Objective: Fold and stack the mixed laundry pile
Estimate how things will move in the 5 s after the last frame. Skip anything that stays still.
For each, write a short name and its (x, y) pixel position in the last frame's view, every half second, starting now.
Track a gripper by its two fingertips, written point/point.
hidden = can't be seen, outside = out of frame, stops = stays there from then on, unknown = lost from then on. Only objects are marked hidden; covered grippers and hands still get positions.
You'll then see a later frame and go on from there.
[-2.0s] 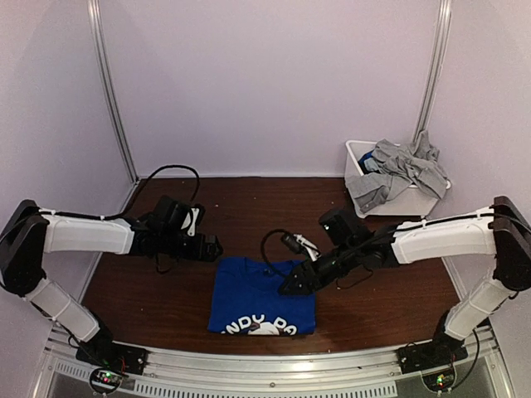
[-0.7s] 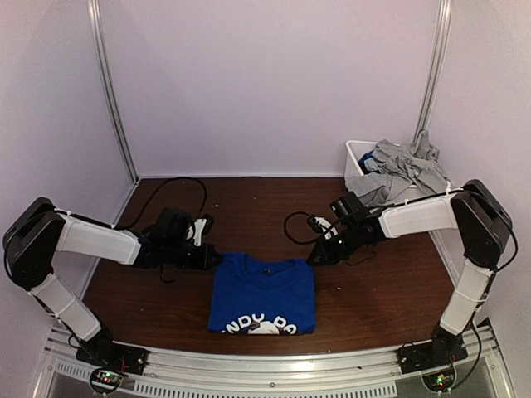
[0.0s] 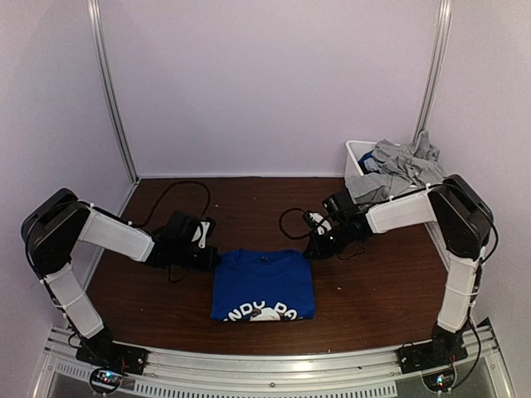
blue printed T-shirt: (263, 285) (261, 276) (261, 276) (240, 260) (191, 223) (173, 215) (173, 215) (173, 215) (177, 203) (178, 196) (178, 196)
robot's left gripper: (218, 260)/(219, 260) (203, 233)/(218, 235) (233, 253)/(261, 269) (247, 271)/(276, 284) (184, 225)/(208, 231) (162, 210)/(186, 217) (153, 253)/(180, 256) (161, 240)/(188, 241) (163, 223)/(187, 224) (165, 217)/(190, 219) (141, 160)/(168, 156)
robot's right gripper: (305, 256)/(305, 256) (298, 224)/(312, 223) (316, 199)/(337, 197) (336, 209)/(357, 209) (342, 209)/(362, 210) (343, 209)/(362, 209) (343, 208)/(361, 209) (343, 207)/(362, 208) (345, 205)/(364, 206) (344, 198)/(364, 199) (369, 157)/(393, 160)

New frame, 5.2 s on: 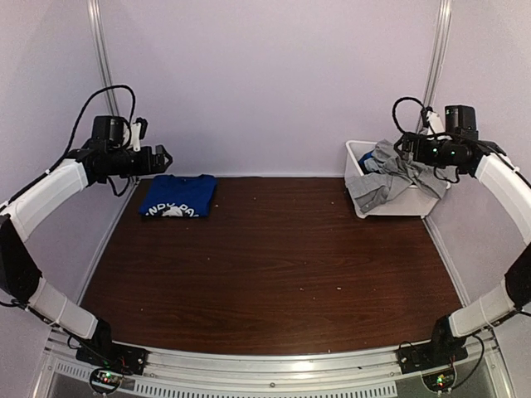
gray button-up shirt: (398, 172) (397, 175) (396, 163) (370, 136) (284, 151) (276, 220) (295, 252) (295, 252) (295, 248) (296, 244) (280, 236)
robot's left gripper: (146, 165)/(173, 161) (154, 187)/(179, 184) (156, 188)/(181, 185) (157, 188)/(182, 185) (157, 190)/(182, 186) (163, 202)/(188, 201) (217, 258)/(240, 272) (240, 277)/(250, 282) (235, 262)/(243, 265) (226, 258)/(236, 262) (232, 261)/(233, 261)
robot's right gripper: (393, 147)/(420, 153) (404, 176)/(431, 175) (417, 147)/(418, 148) (364, 83)/(366, 83) (281, 52)/(282, 52) (327, 184)/(347, 183) (340, 232)/(361, 229) (321, 245)/(341, 241) (328, 251)/(335, 249) (328, 206)/(328, 206) (336, 195)/(337, 195)

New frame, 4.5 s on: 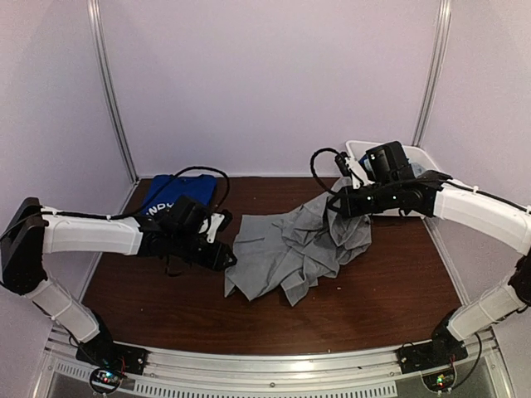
gray button-up shirt: (296, 244) (280, 236) (250, 214) (244, 223) (253, 251) (242, 255) (244, 255) (258, 250) (266, 217) (269, 160) (265, 168)
robot's left gripper: (226, 258)/(236, 262) (232, 261)/(233, 261) (126, 157)/(127, 156) (126, 177)/(127, 177) (151, 210)/(152, 210) (161, 213)/(161, 213) (163, 213)/(163, 213) (163, 212)/(164, 212) (154, 166)/(154, 166) (118, 99)/(118, 99) (88, 68)/(88, 68)
robot's right gripper: (328, 206)/(328, 206) (336, 195)/(337, 195) (345, 142)/(345, 141) (367, 232)/(367, 232) (359, 224)/(367, 225) (317, 270)/(331, 266) (279, 300)/(299, 293) (276, 257)/(277, 257) (336, 136)/(336, 136) (392, 62)/(392, 62) (441, 20)/(440, 20)

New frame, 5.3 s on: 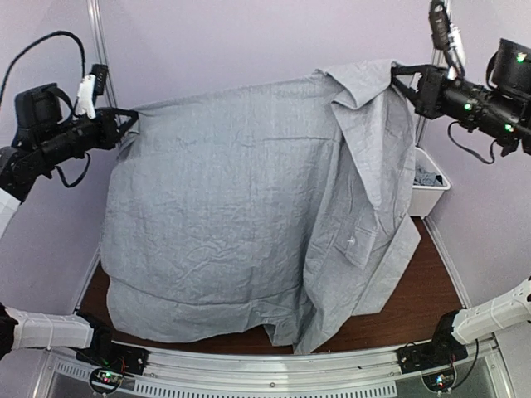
gray button-up shirt: (256, 209) (251, 262) (251, 262) (251, 263) (252, 259) (254, 255) (252, 259) (253, 259) (256, 253) stops
robot's left gripper: (137, 117)/(138, 117) (170, 199)/(178, 199) (162, 197)/(178, 198) (162, 211)/(178, 211) (163, 211)/(178, 211) (165, 211)/(181, 212) (178, 221)/(194, 222) (186, 253)/(198, 256) (188, 217)/(203, 220) (267, 273)/(276, 294) (293, 310)/(295, 327)
robot's right gripper: (386, 74)/(387, 74) (316, 176)/(331, 174) (332, 200)/(351, 198) (338, 238)/(357, 236) (345, 238)/(346, 238) (321, 125)/(321, 125) (307, 212)/(319, 212) (327, 246)/(336, 246) (327, 219)/(339, 219) (335, 259)/(347, 257) (339, 293)/(352, 294)

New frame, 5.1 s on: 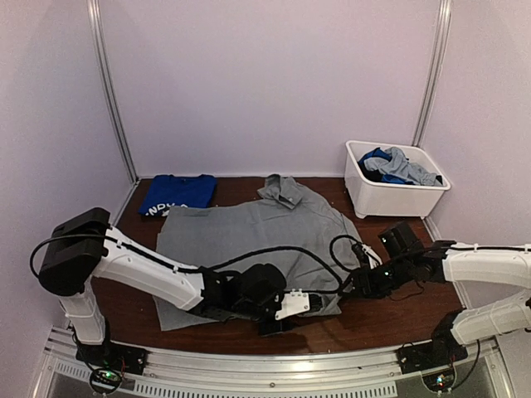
gray button-up shirt: (256, 253) (256, 253) (257, 255) (259, 258) (261, 262) (264, 266) (267, 270) (268, 272) (265, 268) stops
robot's left gripper: (295, 308)/(297, 325) (296, 310)/(296, 312) (314, 287)/(314, 287) (284, 256)/(291, 261) (284, 302)/(291, 318) (302, 319)/(304, 340) (307, 319)/(307, 328) (326, 344)/(326, 345) (295, 254)/(301, 259) (254, 256)/(271, 263) (201, 280)/(221, 282)
robot's right gripper: (338, 293)/(352, 294) (345, 284)/(351, 285) (361, 256)/(361, 256) (363, 253)/(363, 253) (360, 257)/(372, 259) (354, 273)/(365, 275) (344, 268)/(356, 270) (334, 266)/(343, 268) (336, 227)/(352, 229) (334, 272)/(346, 271) (309, 301)/(326, 299)

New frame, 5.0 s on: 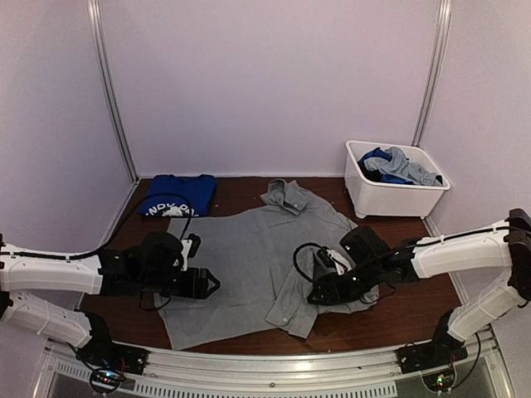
gray button-up shirt: (264, 265) (265, 262) (264, 255) (264, 255) (264, 252) (265, 249) (265, 243) stops
robot's left gripper: (199, 283)/(219, 284) (178, 284)/(195, 281) (178, 257)/(195, 255) (155, 309)/(170, 304) (158, 321)/(168, 319) (164, 312)/(165, 312) (158, 276)/(158, 276) (164, 259)/(164, 259) (163, 252)/(164, 252) (163, 264)/(164, 264) (168, 257)/(170, 256)
robot's right gripper: (308, 301)/(325, 299) (296, 281)/(296, 281) (307, 239)/(307, 239) (317, 233)/(317, 233) (319, 227)/(320, 227) (329, 215)/(329, 215) (341, 177)/(341, 177) (321, 177)/(321, 177) (322, 172)/(322, 172) (336, 186)/(336, 186) (317, 191)/(317, 191)

